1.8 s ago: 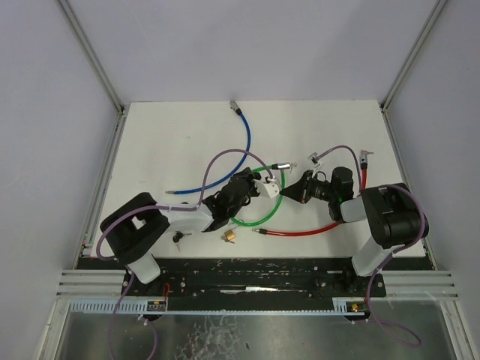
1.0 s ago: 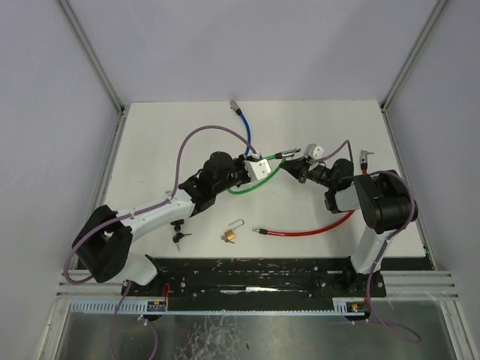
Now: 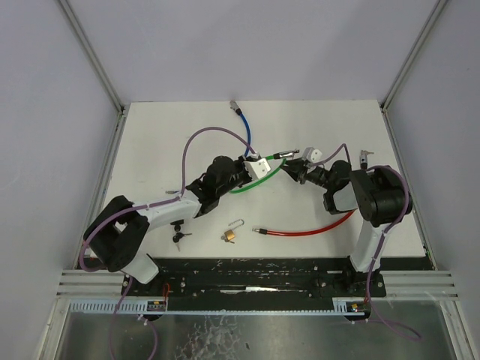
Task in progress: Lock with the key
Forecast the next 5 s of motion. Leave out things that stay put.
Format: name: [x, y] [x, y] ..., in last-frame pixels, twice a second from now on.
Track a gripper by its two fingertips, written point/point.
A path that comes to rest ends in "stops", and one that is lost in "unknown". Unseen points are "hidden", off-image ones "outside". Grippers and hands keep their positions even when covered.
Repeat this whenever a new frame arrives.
robot's right gripper: [280, 166]/[282, 162] [282, 169]/[288, 157] [301, 173]/[306, 160] [311, 153]/[310, 143] [302, 161]/[301, 151] [298, 159]/[297, 154] [299, 157]/[299, 157] [298, 153]/[298, 153] [298, 152]/[298, 152] stops

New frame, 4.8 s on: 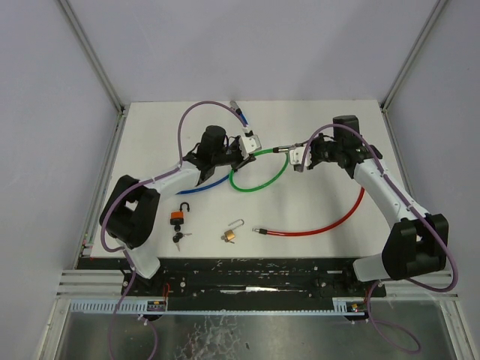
green cable lock: [259, 169] [259, 172] [259, 176] [254, 186] [262, 171] [278, 145] [294, 144] stops
green cable lock's keys: [293, 148] [294, 150] [297, 152] [307, 149] [321, 147] [334, 145] [333, 145] [328, 134] [323, 139] stops
robot's left gripper: [255, 156]/[256, 158] [255, 156]/[256, 158] [255, 160]/[256, 162] [251, 170]/[252, 172] [244, 149]/[245, 150] [261, 136]/[262, 135] [270, 138]/[276, 134] [243, 123]/[258, 122] [225, 135]/[247, 143] [253, 150]/[275, 168] [250, 181]/[268, 190]
robot's right gripper: [296, 146]/[296, 146] [297, 148]/[297, 148] [301, 151]/[301, 151] [316, 150]/[316, 150] [317, 154]/[317, 154] [340, 145]/[340, 145] [338, 146]/[338, 146] [329, 132]/[329, 132] [318, 139]/[327, 140] [335, 132]/[347, 126] [320, 170]/[330, 160]

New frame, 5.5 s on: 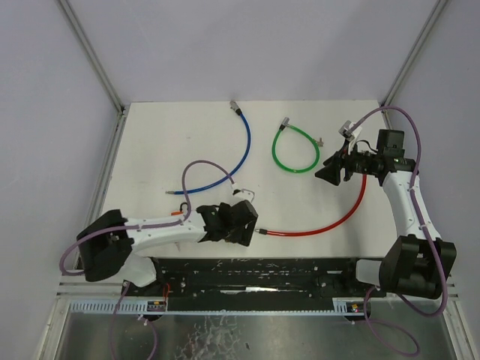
robot's left gripper: [229, 231]/[248, 238] [225, 230]/[241, 239] [224, 232]/[236, 238] [223, 231]/[235, 237] [225, 232]/[235, 237] [231, 232]/[236, 234] [254, 221]/[259, 224] [266, 221]/[269, 225] [267, 221]/[270, 225] [267, 221]/[270, 226] [261, 216]/[269, 226]
robot's right gripper: [315, 174]/[323, 163] [314, 174]/[321, 163] [314, 174]/[321, 163] [314, 175]/[321, 163] [312, 176]/[319, 165] [307, 180]/[313, 168] [293, 209]/[290, 185] [285, 219]/[279, 205] [280, 217]/[276, 210] [277, 212]/[277, 212] [279, 210]/[279, 210]

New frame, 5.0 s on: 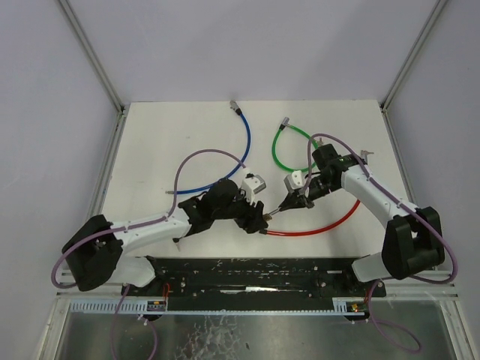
brass padlock: [271, 214] [269, 206] [267, 208] [266, 208] [266, 208] [263, 209] [260, 210] [259, 208] [265, 207] [267, 205] [268, 204]
robot's left gripper: [260, 215]/[269, 225] [243, 202]/[256, 224] [253, 202]/[262, 224] [261, 206]/[265, 217] [264, 209]/[266, 212] [264, 210]/[265, 212] [259, 211]/[260, 213] [252, 201]/[255, 208] [239, 196]/[249, 211] [249, 203]/[256, 214] [250, 198]/[257, 207]
robot's right gripper: [279, 209]/[279, 209] [280, 201]/[280, 201] [279, 202]/[279, 202] [278, 202]/[278, 202] [277, 203]/[277, 203] [275, 205]/[275, 205] [266, 206]/[266, 206] [263, 204]/[263, 204] [274, 202]/[274, 202] [276, 200]/[276, 200] [277, 198]/[277, 198]

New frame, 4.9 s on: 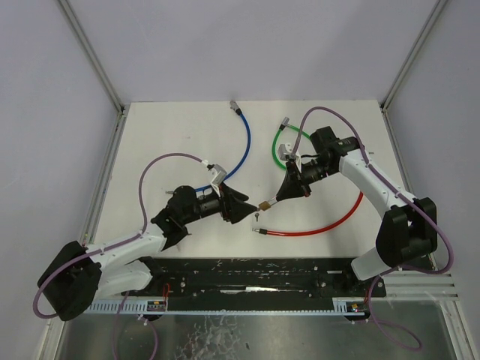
brass padlock: [268, 204] [268, 203] [270, 200] [270, 198] [270, 198] [270, 198] [270, 198] [270, 198] [271, 198] [271, 196] [272, 192]
brass padlock's keys: [257, 214] [258, 211] [260, 208] [260, 205] [259, 204] [260, 205] [260, 204] [261, 205] [262, 205] [258, 202] [243, 189]
robot's left gripper: [250, 198]/[258, 207] [249, 199]/[256, 207] [244, 183]/[252, 189] [247, 190]/[254, 195] [250, 198]/[255, 202] [255, 204]/[258, 206] [261, 202]/[263, 204] [262, 202]/[264, 203] [263, 204]/[264, 205] [260, 201]/[260, 201] [243, 192]/[243, 192]
robot's right gripper: [277, 198]/[277, 198] [277, 198]/[277, 198] [279, 194]/[279, 194] [280, 192]/[280, 192] [280, 192]/[280, 192] [280, 192]/[280, 192] [279, 192]/[279, 192] [280, 192]/[280, 192] [280, 192]/[280, 192] [279, 191]/[279, 191] [282, 187]/[282, 187]

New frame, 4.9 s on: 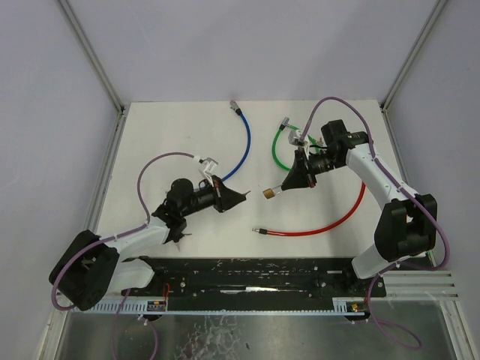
brass padlock: [272, 192] [272, 190] [272, 190] [272, 189] [267, 182] [233, 159] [213, 154] [211, 157] stops
brass padlock's keys: [247, 193] [220, 164] [202, 152] stops
robot's left gripper: [246, 196]/[246, 196] [219, 159]/[219, 158] [196, 150]/[197, 148] [177, 145]/[180, 139] [167, 169]/[177, 158] [170, 158]/[181, 150] [171, 162]/[183, 153] [172, 163]/[186, 155] [175, 164]/[191, 159] [201, 168]/[215, 167] [241, 194]/[254, 205]
robot's right gripper: [282, 187]/[282, 187] [282, 186]/[282, 186] [282, 186]/[282, 186] [282, 186]/[282, 186] [282, 179]/[282, 179] [245, 149]/[245, 149] [217, 152]/[217, 152] [210, 154]/[218, 151] [226, 146]/[235, 137] [282, 158]/[287, 146] [320, 172]/[330, 162]

